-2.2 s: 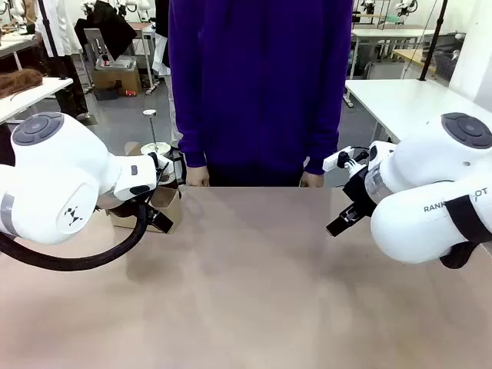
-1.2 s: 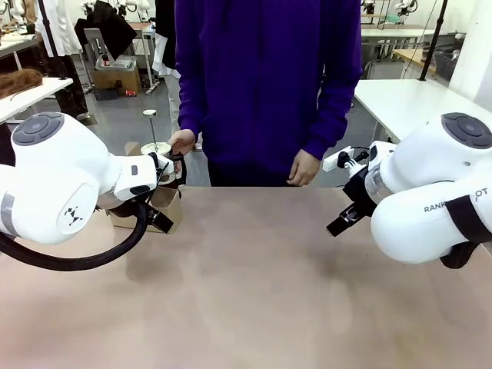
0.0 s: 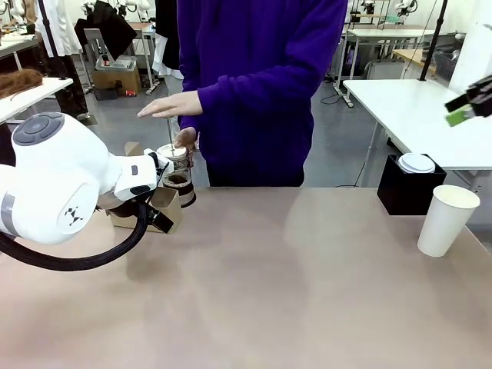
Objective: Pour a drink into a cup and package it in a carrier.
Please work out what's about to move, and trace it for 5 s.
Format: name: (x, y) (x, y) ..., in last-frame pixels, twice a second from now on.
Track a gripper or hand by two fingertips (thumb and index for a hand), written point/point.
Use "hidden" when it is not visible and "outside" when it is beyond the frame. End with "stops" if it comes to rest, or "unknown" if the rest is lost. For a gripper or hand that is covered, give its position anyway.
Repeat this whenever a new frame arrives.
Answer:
glass French press: (177, 175) (177, 175) (177, 175) (177, 175) (177, 175) (177, 175) (177, 175) (177, 175) (178, 153) (185, 127) (188, 125)
white paper cup: (447, 221) (447, 221) (447, 221) (447, 221) (447, 221) (447, 221) (447, 221) (447, 221) (442, 218) (436, 216) (436, 216)
hand on the left: (176, 144)/(186, 154) (176, 143)/(186, 152) (176, 143)/(186, 151) (176, 143)/(186, 151) (176, 143)/(186, 151) (175, 143)/(185, 151) (173, 144)/(183, 151) (171, 144)/(181, 152) (163, 124)/(171, 132) (169, 95)/(171, 109) (170, 92)/(174, 107)
hand on the right: (154, 115)/(138, 115) (155, 125)/(139, 126) (156, 135)/(140, 136) (156, 141)/(140, 142) (157, 144)/(141, 145) (158, 147)/(143, 147) (159, 149)/(146, 149) (160, 150)/(149, 150) (171, 121)/(165, 127) (175, 82)/(168, 94) (177, 81)/(171, 90)
robot's right gripper: (448, 111)/(449, 121) (477, 136)/(486, 148) (476, 137)/(485, 150) outside outside (487, 192)/outside (465, 204)/(476, 222) (453, 209)/(464, 227) (441, 208)/(450, 226) (429, 207)/(437, 225) (416, 209)/(424, 225)

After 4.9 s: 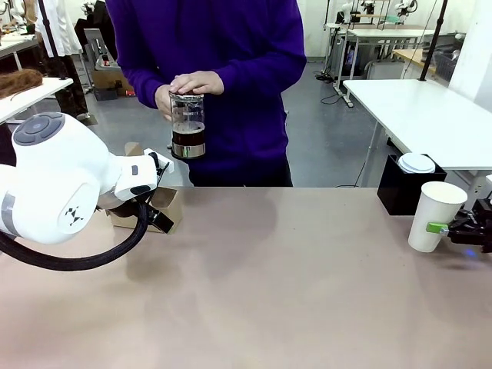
glass French press: (188, 125) (193, 122) (215, 106) (233, 99) (248, 99) (264, 110) (283, 126) (287, 128) (290, 129) (293, 127) (293, 125)
white paper cup: (436, 216) (435, 214) (424, 200) (372, 167) (324, 165) (316, 172) stops
hand on the left: (170, 92)/(173, 107) (177, 90)/(180, 103) (200, 78)/(201, 90) (221, 72)/(219, 85) (237, 69)/(233, 85) (256, 81)/(251, 94) (282, 99)/(275, 108) (294, 101)/(287, 109) (304, 100)/(297, 108) (308, 94)/(303, 104) (310, 91)/(305, 103)
hand on the right: (176, 80)/(170, 91) (188, 79)/(182, 82) (220, 66)/(210, 64) (243, 61)/(235, 56) (256, 59)/(254, 57) (267, 64)/(277, 74) (286, 81)/(301, 91) (295, 89)/(312, 103) (304, 96)/(321, 111) (307, 95)/(325, 111) (309, 95)/(326, 111)
robot's right gripper: (418, 209)/(426, 226) (416, 210)/(423, 224) (413, 194)/(418, 210) (356, 158)/(353, 169) (313, 159)/(306, 168) (308, 167)/(301, 175) stops

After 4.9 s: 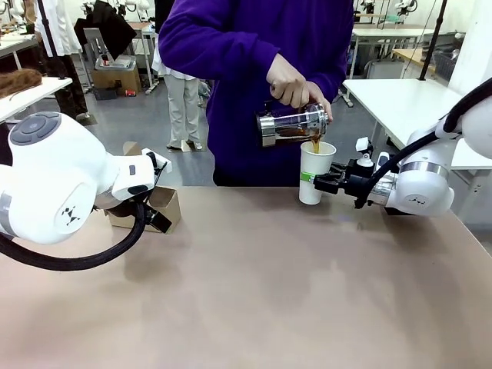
glass French press: (293, 125) (296, 124) (295, 125) (290, 131) (269, 141) (192, 157) (159, 171) stops
hand on the left: (309, 91)/(304, 103) (312, 90)/(307, 103) (311, 91)/(306, 103) (297, 103)/(290, 112) (256, 114)/(253, 126) (184, 127)/(186, 137) (165, 145)/(169, 156) (174, 168)/(171, 176) (198, 184)/(192, 191) (227, 178)/(225, 187) (255, 171)/(259, 181)
hand on the right: (308, 95)/(325, 111) (310, 95)/(327, 111) (310, 95)/(327, 111) (299, 94)/(314, 108) (263, 96)/(269, 105) (181, 122)/(185, 125) (177, 139)/(171, 143) (274, 153)/(275, 162) (296, 159)/(301, 166) outside outside

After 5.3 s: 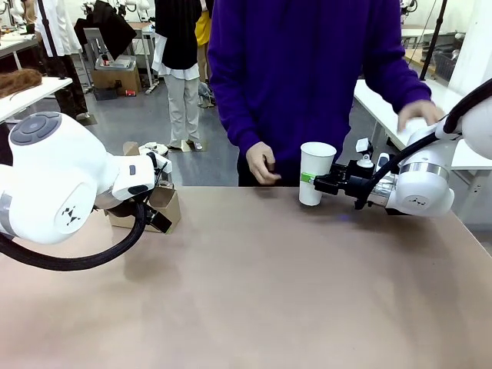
hand on the left: (272, 166)/(280, 178) (285, 162)/(292, 186) (299, 158)/(304, 194) (302, 158)/(306, 196) (302, 158)/(307, 196) (303, 157)/(307, 195) (303, 157)/(306, 195) (304, 159)/(306, 195) (304, 160)/(307, 196) (303, 162)/(307, 196) (295, 167)/(299, 200)
hand on the right: (401, 129)/(430, 128) (353, 139)/(375, 141) (305, 148)/(320, 154) (298, 152)/(310, 156) (300, 153)/(311, 156) (299, 151)/(310, 154) (299, 144)/(308, 157) (307, 141)/(310, 162) (306, 143)/(313, 165) (302, 149)/(310, 165) (318, 130)/(329, 146)

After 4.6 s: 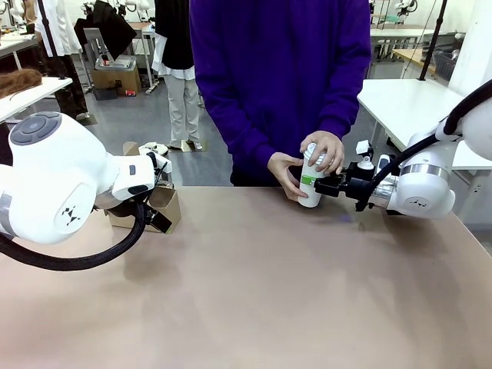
glass French press: (159, 172) (159, 172) (159, 172) (159, 172) (159, 172) (178, 164) (225, 163) (286, 146) hidden hidden hidden
white paper cup: (315, 176) (316, 175) (316, 175) (316, 175) (316, 175) (325, 150) (343, 112) (349, 101) stops
white plastic lid: (321, 152) (321, 151) (321, 151) (321, 151) (321, 151) (329, 124) (349, 76) (357, 59) stops
hand on the left: (303, 162)/(307, 196) (293, 168)/(297, 201) (197, 183)/(191, 185) (180, 167)/(181, 172) (164, 152)/(172, 158) (177, 134)/(183, 140) (215, 133)/(213, 145) (271, 124)/(268, 136) outside outside outside
hand on the right: (301, 150)/(309, 165) (322, 125)/(334, 141) outside outside outside (320, 183)/(324, 186) (305, 166)/(304, 171) outside outside outside outside
robot's right gripper: (308, 170)/(302, 179) (308, 169)/(302, 178) (308, 169)/(302, 178) (308, 169)/(302, 178) (308, 169)/(302, 178) (313, 149)/(308, 159) (329, 106)/(325, 118) (333, 94)/(331, 102) stops

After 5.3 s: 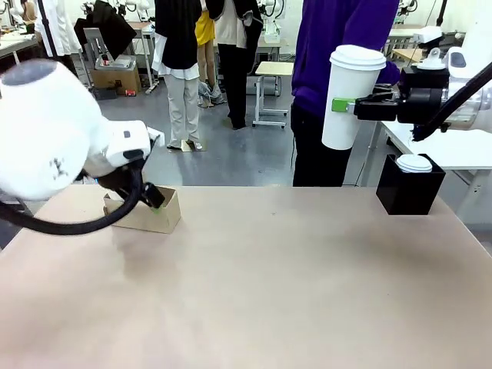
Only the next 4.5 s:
cardboard cup carrier: (142, 200) (142, 200) (142, 200) (142, 200) (142, 200) (142, 198) (142, 195) (150, 196) (191, 221) (215, 235)
white lidded cup: (119, 189) (119, 189) (119, 189) (119, 189) (119, 189) (119, 187) (117, 183) (124, 184) (164, 206) (188, 220)
hand on the right: outside outside outside outside outside outside outside (289, 106)/(295, 110) (299, 107)/(304, 111) (305, 108)/(309, 112)
robot's left gripper: (159, 209)/(130, 195) (147, 162)/(112, 152) (156, 152)/(122, 145) (152, 157)/(125, 152) (137, 160)/(131, 159) (134, 160)/(131, 159) (133, 161)/(132, 160) (136, 145)/(135, 145) (179, 151)/(178, 151) (222, 196)/(221, 196)

